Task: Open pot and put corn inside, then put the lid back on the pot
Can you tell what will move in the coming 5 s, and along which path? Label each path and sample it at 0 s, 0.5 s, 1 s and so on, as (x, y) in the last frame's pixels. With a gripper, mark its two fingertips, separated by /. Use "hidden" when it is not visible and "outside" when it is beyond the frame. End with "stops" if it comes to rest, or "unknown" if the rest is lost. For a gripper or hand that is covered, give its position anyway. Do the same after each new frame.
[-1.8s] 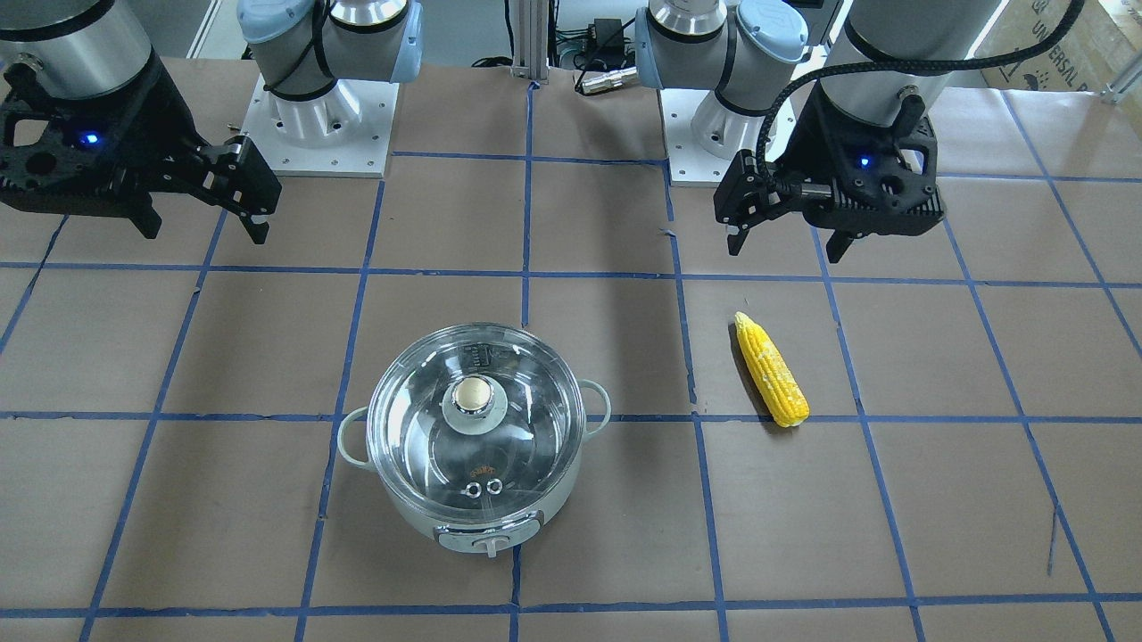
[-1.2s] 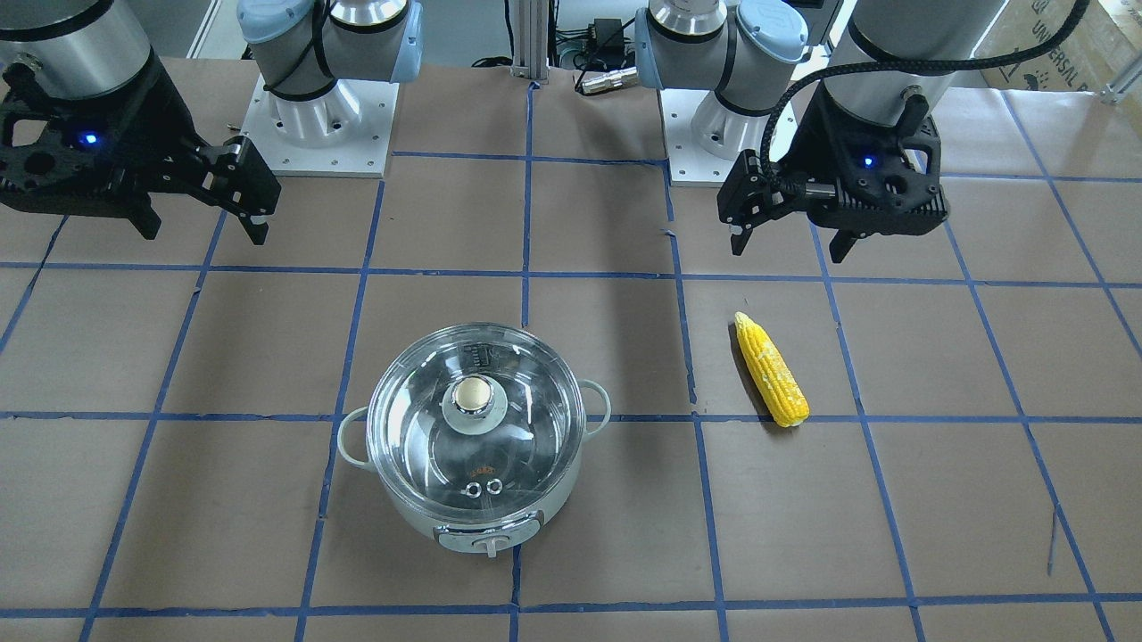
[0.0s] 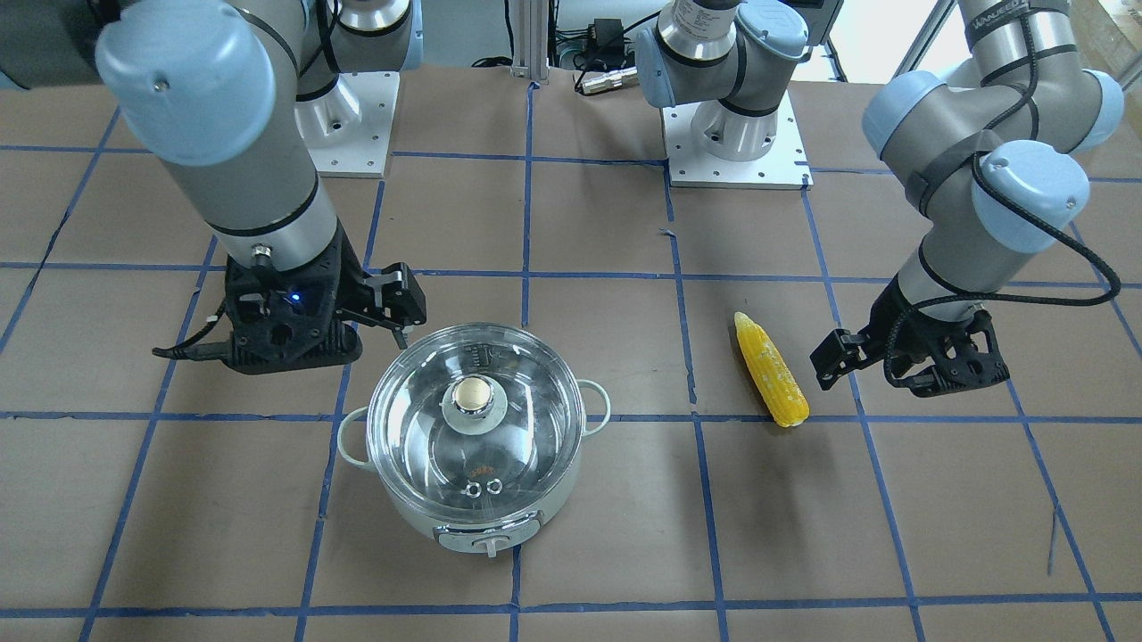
glass pot lid with knob: (475, 416) (475, 416) (475, 416) (475, 416) (475, 416) (475, 416) (475, 416) (474, 415) (471, 412) (459, 399) (373, 313)
yellow corn cob: (771, 371) (771, 371) (771, 371) (771, 371) (771, 371) (769, 371) (767, 371) (769, 371) (780, 371) (788, 368) (785, 341)
robot's left gripper: (891, 370)/(825, 382) (877, 355)/(819, 379) (853, 360)/(794, 385) (830, 363)/(773, 386) (817, 371)/(762, 391) (810, 376)/(755, 396) (804, 384)/(752, 402) (786, 393)/(763, 401) (798, 394)/(780, 400) (805, 398)/(789, 401) (823, 375)/(808, 377)
robot's right gripper: (400, 345)/(308, 355) (446, 381)/(360, 403) (454, 386)/(368, 399) (480, 394)/(396, 392) (501, 414)/(419, 413) (502, 419)/(424, 418) (508, 411)/(433, 412) (502, 411)/(433, 414) (490, 415)/(446, 417) (486, 402)/(442, 404) (408, 331)/(355, 332)

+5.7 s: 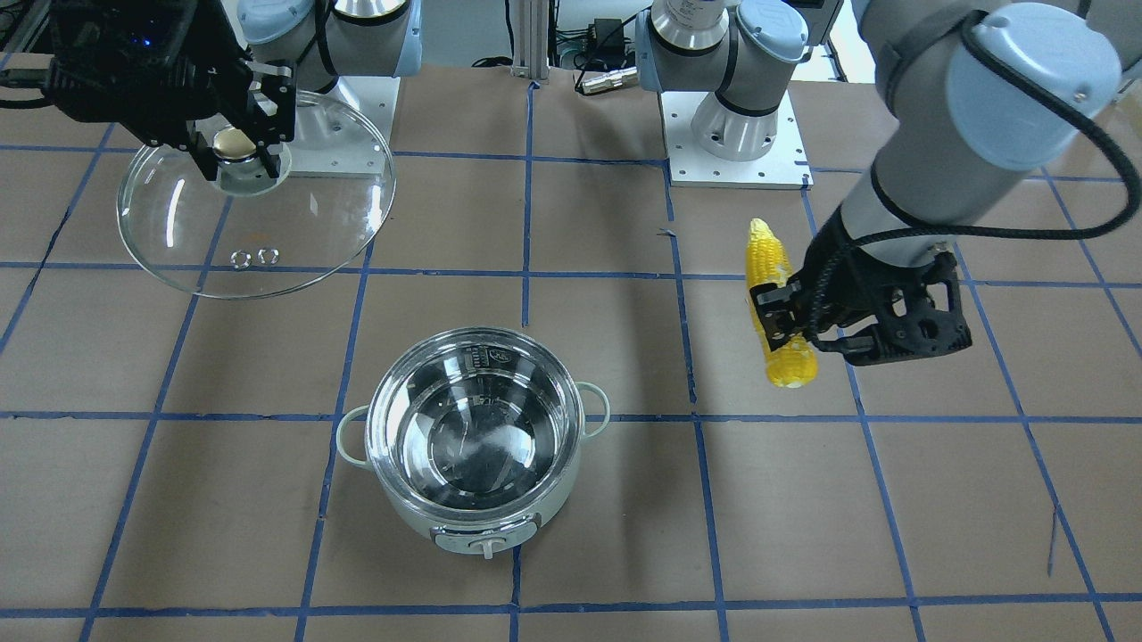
glass pot lid with knob: (255, 194) (264, 198) (272, 202) (277, 203) (277, 203) (312, 247) (354, 300) (409, 346) (447, 380) (466, 402) (471, 410)
yellow corn cob: (780, 305) (667, 356) (554, 408) (489, 435) (472, 438) (485, 437) (503, 435) stops
robot's left gripper: (789, 341)/(771, 344) (626, 351)/(608, 356) (528, 408)/(510, 415) (528, 419)/(479, 438) (559, 419)/(478, 449) (689, 449)/(604, 468) (797, 374)/(709, 385) (832, 308)/(747, 312) (880, 285)/(790, 281) (879, 249)/(787, 243) (856, 243)/(770, 237)
robot's right gripper: (274, 176)/(219, 178) (295, 186)/(246, 188) (292, 187)/(243, 188) (292, 186)/(242, 188) (293, 187)/(244, 188) (302, 217)/(253, 219) (365, 279)/(319, 283) (431, 331)/(389, 339) (467, 362)/(425, 372) (487, 389)/(446, 399) (491, 406)/(450, 416)

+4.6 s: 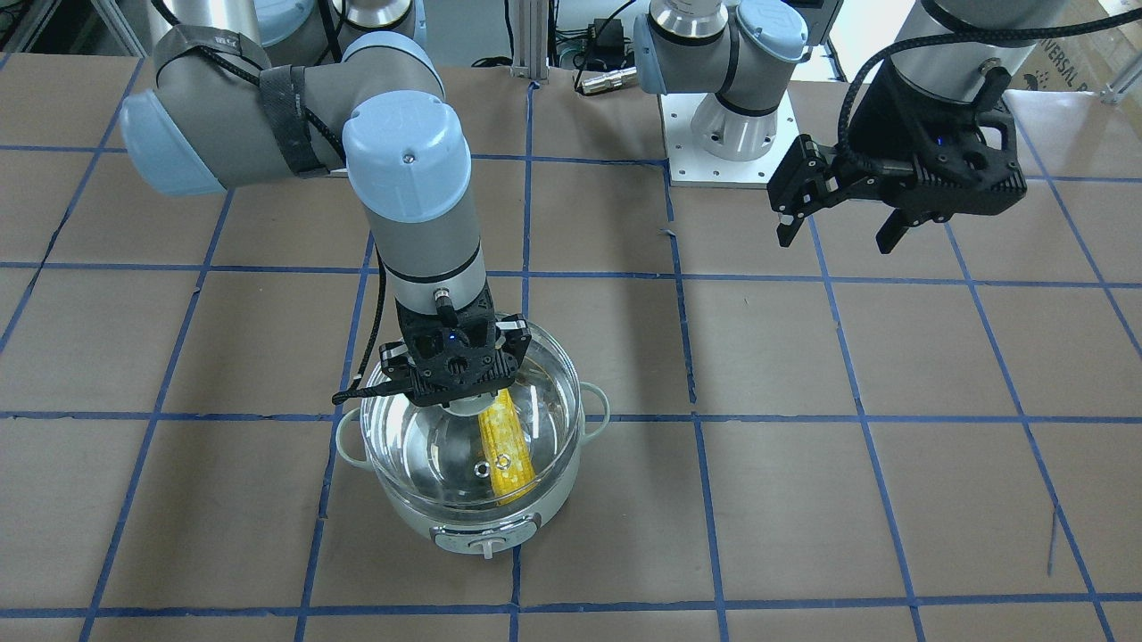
robot's left gripper: (876, 248)/(785, 242) (853, 243)/(767, 237) (835, 249)/(752, 243) (840, 255)/(757, 249) (811, 255)/(731, 245) (816, 251)/(735, 242) (841, 249)/(758, 244) stops
robot's right gripper: (488, 392)/(447, 402) (492, 408)/(450, 418) (493, 410)/(451, 420) (493, 411)/(452, 420) (492, 413)/(451, 423) (503, 406)/(437, 422) (506, 401)/(427, 419) (434, 398)/(336, 414) (294, 262)/(192, 274) (299, 180)/(206, 187) (279, 163)/(180, 168)

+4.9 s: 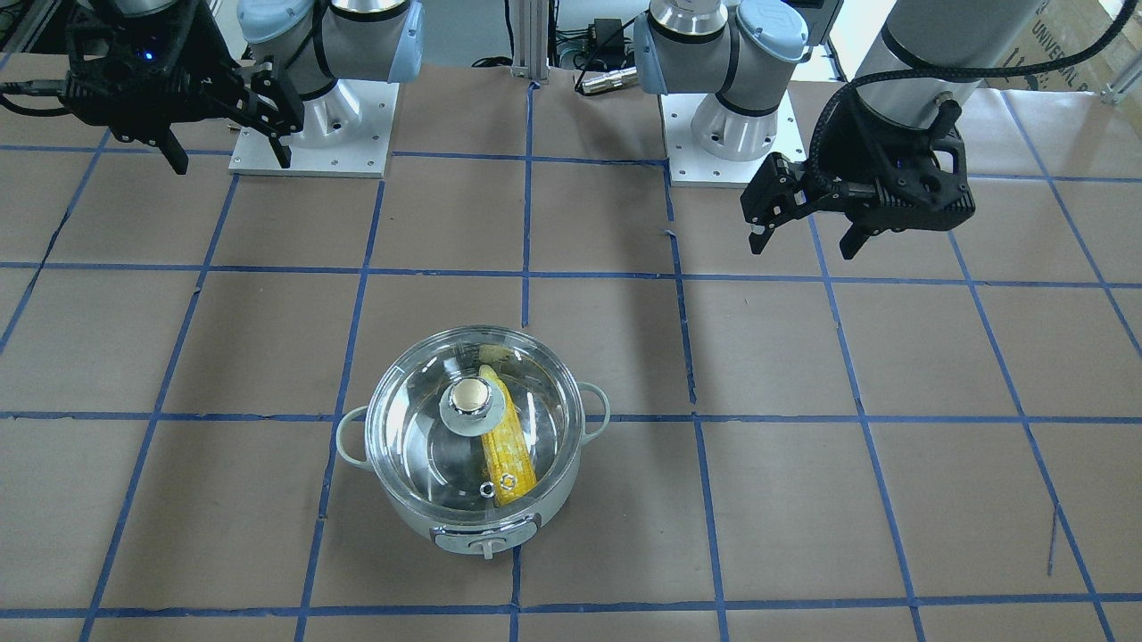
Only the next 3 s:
robot's right gripper: (284, 165)/(187, 169) (274, 186)/(173, 191) (259, 217)/(154, 223) (254, 230)/(154, 236) (266, 223)/(169, 229) (267, 224)/(169, 230) (278, 222)/(181, 229)

